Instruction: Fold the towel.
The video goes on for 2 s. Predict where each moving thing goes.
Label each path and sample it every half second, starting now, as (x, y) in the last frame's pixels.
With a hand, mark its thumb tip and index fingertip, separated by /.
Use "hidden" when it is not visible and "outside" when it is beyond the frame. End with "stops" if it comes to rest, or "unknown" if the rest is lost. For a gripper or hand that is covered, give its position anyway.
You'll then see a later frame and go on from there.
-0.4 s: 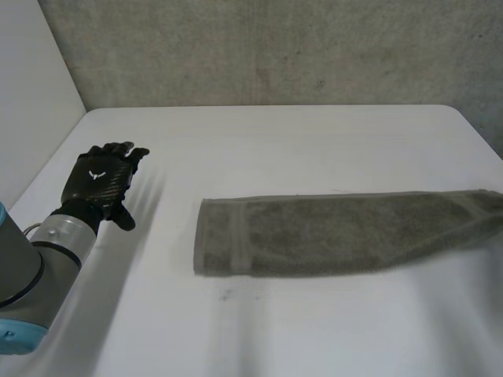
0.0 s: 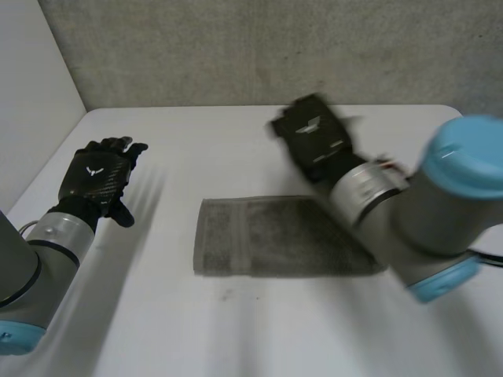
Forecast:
gray towel: (295, 224) (274, 233) (275, 234) (258, 229) (234, 239)
left robot hand: (130, 223)/(146, 146) (146, 228)/(165, 152) (211, 246)/(242, 176) (182, 266)/(216, 192) (145, 219)/(162, 137)
right robot hand: (287, 149)/(273, 128) (231, 252)/(212, 230) (354, 250)/(339, 223) (266, 192)/(247, 174) (219, 242)/(186, 188)

